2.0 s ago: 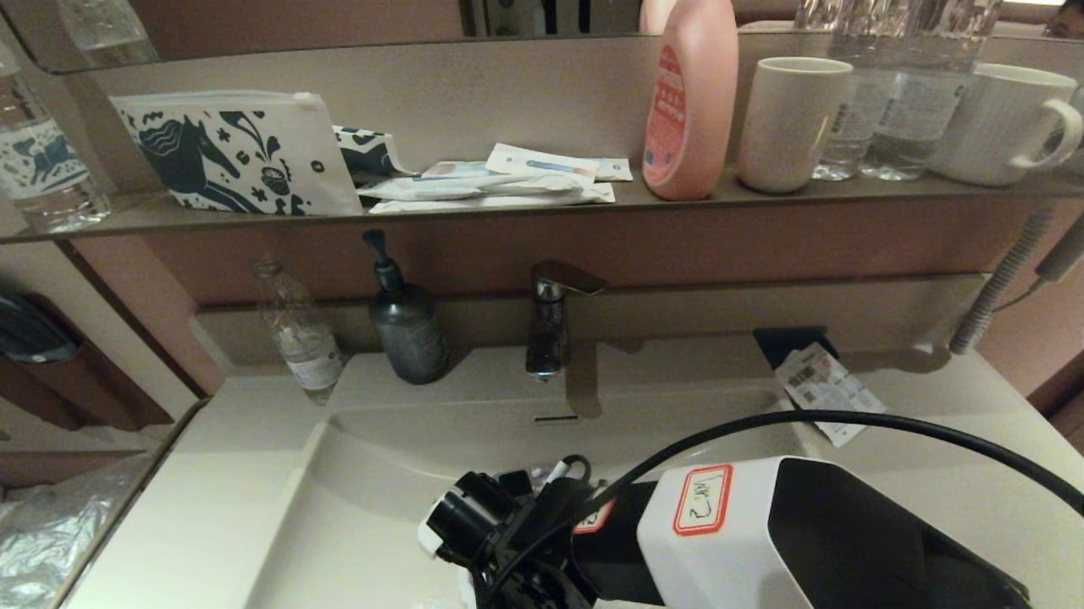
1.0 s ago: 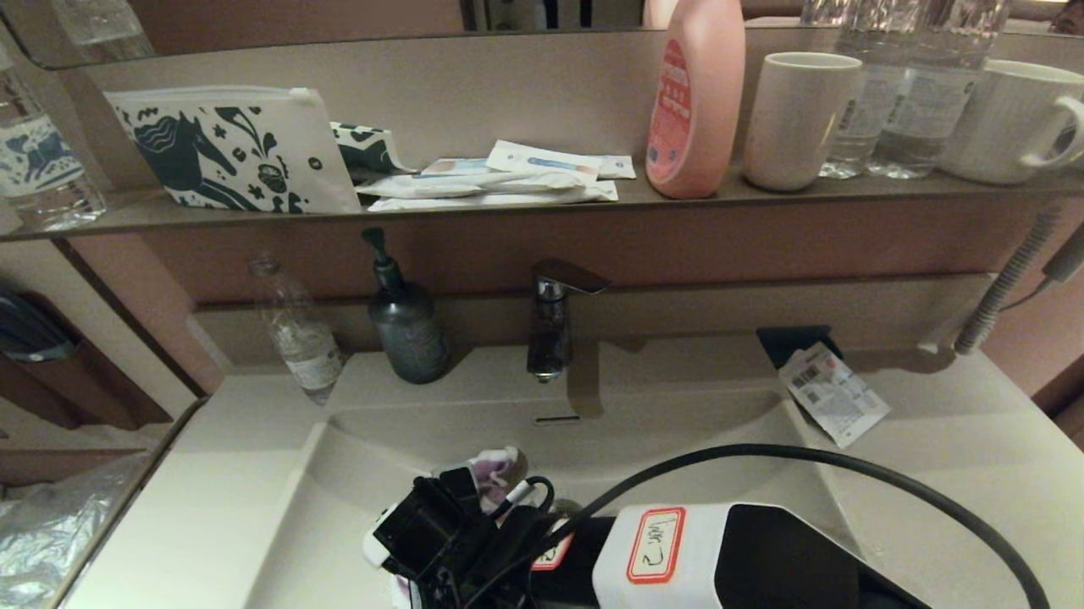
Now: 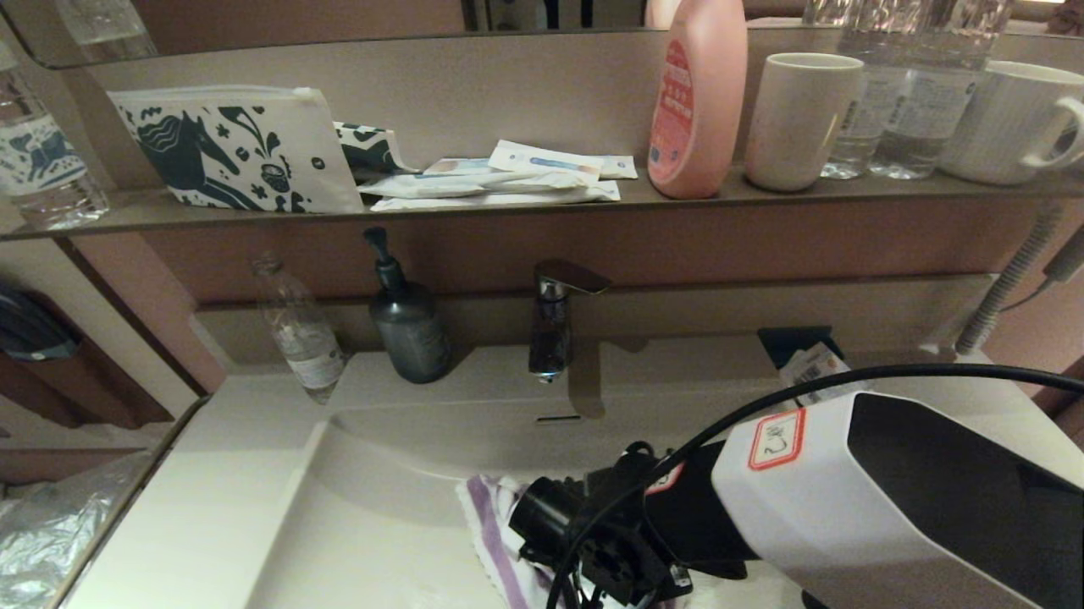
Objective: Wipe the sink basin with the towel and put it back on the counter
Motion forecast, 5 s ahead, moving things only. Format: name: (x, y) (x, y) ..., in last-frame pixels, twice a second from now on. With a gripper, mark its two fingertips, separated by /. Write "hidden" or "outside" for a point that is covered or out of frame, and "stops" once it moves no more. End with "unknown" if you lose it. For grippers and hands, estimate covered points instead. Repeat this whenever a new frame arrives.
purple and white striped towel: (545, 567) (582, 575) (545, 573) (512, 560) (485, 540) (491, 523) (535, 494) (581, 494) (610, 545) (648, 571) (728, 570)
robot's right gripper: (639, 595)/(652, 591) (671, 573)/(683, 570) (616, 607)/(628, 605) (521, 605)/(533, 601) (500, 539)/(511, 536) (538, 498)/(548, 495) (606, 492)/(615, 490) (663, 511)/(672, 509) (705, 584)/(715, 580) outside (808, 602)/(823, 598)

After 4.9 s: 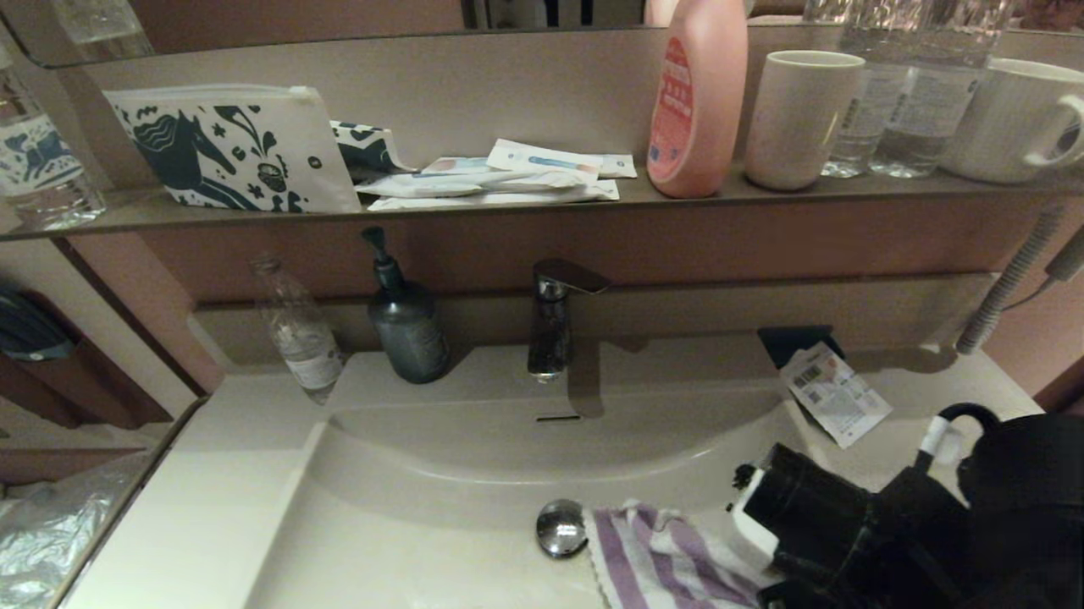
purple and white striped towel: (703, 585) (791, 528) (821, 474) (896, 484) (921, 531) (908, 533) (894, 535) (876, 496) (857, 457) (841, 446) (862, 492)
large printed white sachet: (837, 396) (837, 396) (837, 396) (837, 396) (837, 396) (837, 396) (837, 396) (833, 390) (830, 384) (819, 362) (832, 381)
robot's right gripper: outside/(801, 606) (849, 529)/(864, 528) (848, 464)/(863, 466) (971, 471)/(989, 473) (1031, 564)/(1049, 565) outside (932, 581)/(945, 583) (893, 509)/(904, 511) (853, 467)/(863, 470) (832, 438)/(841, 441) (876, 508)/(888, 512)

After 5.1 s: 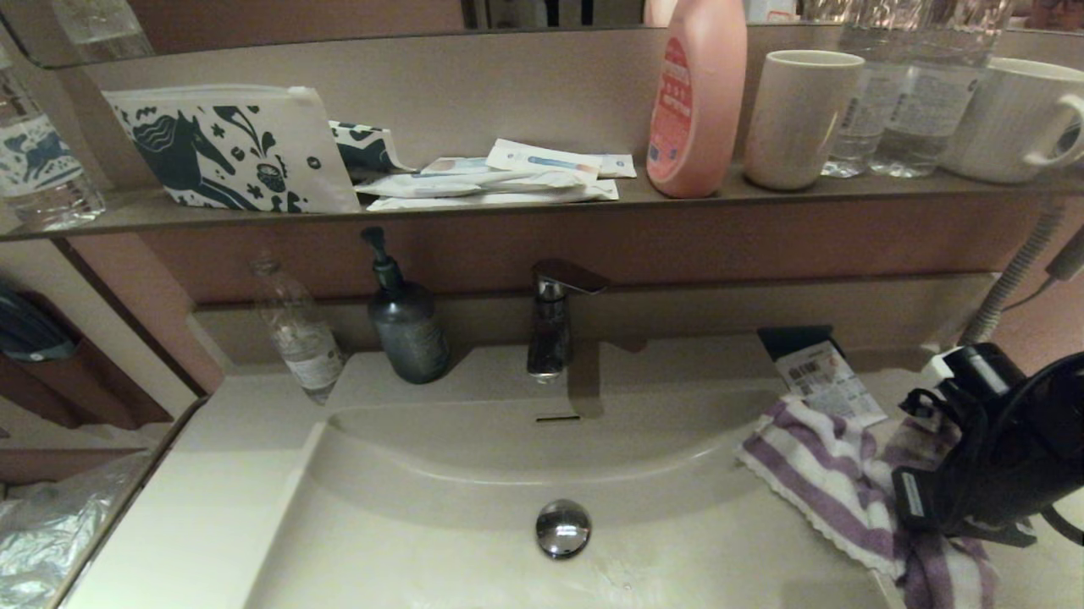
purple and white striped towel: (867, 504) (896, 548) (915, 552) (943, 520) (950, 483) (959, 511) (962, 558) (954, 557) (935, 531) (904, 486) (880, 450)
large printed white sachet: (835, 386) (833, 393) (833, 394) (830, 394) (829, 391) (832, 391) (833, 394) (831, 394) (827, 394) (828, 382) (826, 364)
robot's right gripper: (895, 531)/(908, 534) outside outside (979, 531)/(992, 532) (973, 464)/(986, 465) (1023, 546)/(1037, 547) outside outside (956, 570)/(969, 571) (870, 486)/(881, 487) (843, 440)/(853, 442)

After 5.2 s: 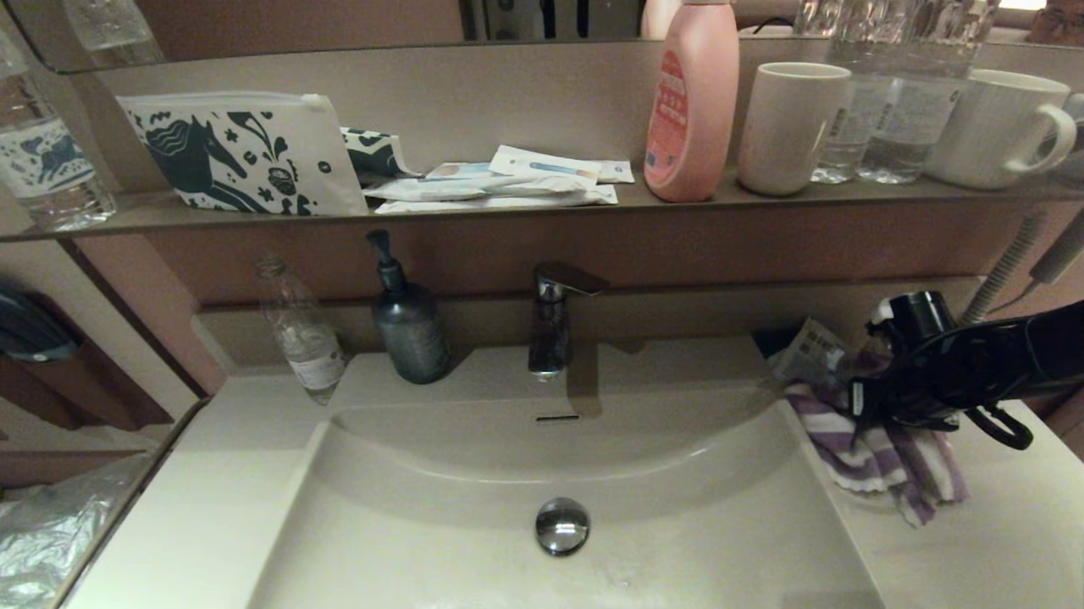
purple and white striped towel: (874, 440) (891, 475) (909, 510) (920, 534) (926, 547) (920, 553) (910, 542) (900, 529) (877, 495) (874, 471) (897, 474)
large printed white sachet: (823, 357) (841, 370) (858, 384) (860, 391) (860, 392) (856, 392) (853, 392) (850, 392) (853, 388) (871, 373) (876, 370)
robot's right gripper: (845, 442)/(855, 444) (896, 511)/(908, 512) (975, 574)/(989, 576) outside outside outside outside (874, 587)/(881, 588) (852, 532)/(859, 534) (846, 496)/(852, 498) (885, 490)/(891, 493)

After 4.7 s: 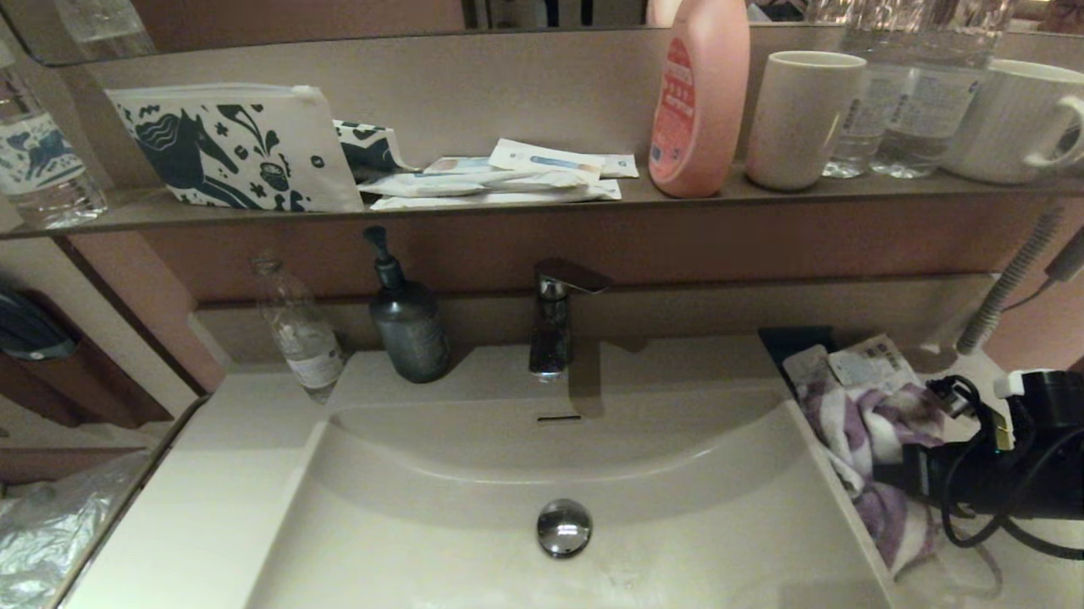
purple and white striped towel: (877, 469) (914, 478) (936, 473) (958, 466) (979, 460) (971, 465) (963, 470) stops
robot's right gripper: (857, 488)/(863, 490) (920, 494)/(927, 497) (1028, 470)/(1037, 475) (1070, 441)/(1080, 446) (993, 452)/(1003, 456) (931, 455)/(975, 472) (987, 467)/(1075, 499) (1038, 486)/outside (1069, 500)/(1072, 501) (1059, 524)/(1061, 524) outside

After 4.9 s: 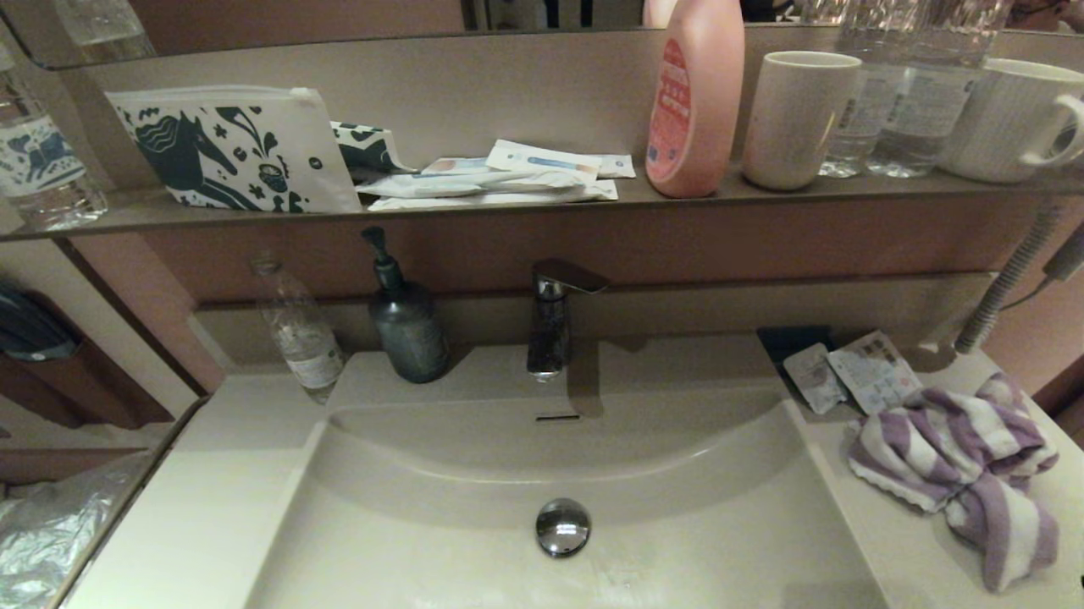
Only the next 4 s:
robot's right gripper: (1082, 577)/outside (954, 585)/(955, 584) outside outside outside outside stops

